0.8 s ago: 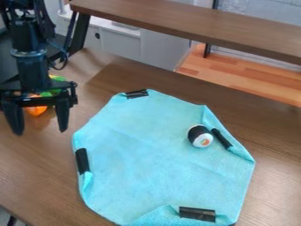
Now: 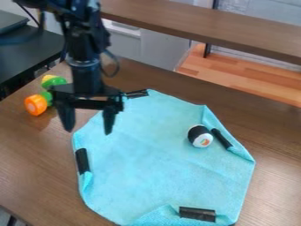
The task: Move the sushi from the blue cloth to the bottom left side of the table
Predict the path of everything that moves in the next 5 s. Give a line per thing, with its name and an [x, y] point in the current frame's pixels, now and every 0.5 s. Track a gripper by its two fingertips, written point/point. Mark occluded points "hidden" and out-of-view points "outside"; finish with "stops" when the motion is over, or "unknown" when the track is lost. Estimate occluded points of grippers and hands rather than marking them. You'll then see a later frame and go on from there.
black and white sushi roll: [200, 136] [200, 136] [200, 136] [200, 136] [200, 137] [200, 137] [198, 140] [169, 127] [113, 110] [50, 111] [24, 132]
black robot gripper: [69, 131]/[108, 134] [105, 126]/[138, 136] [142, 120]/[168, 138] [172, 117]/[193, 141] [180, 124]/[199, 148] [188, 131]/[204, 155] [189, 135]/[202, 155] [161, 124]/[172, 139] [105, 109]/[118, 121] [41, 111]/[56, 121] [15, 132]/[32, 141]

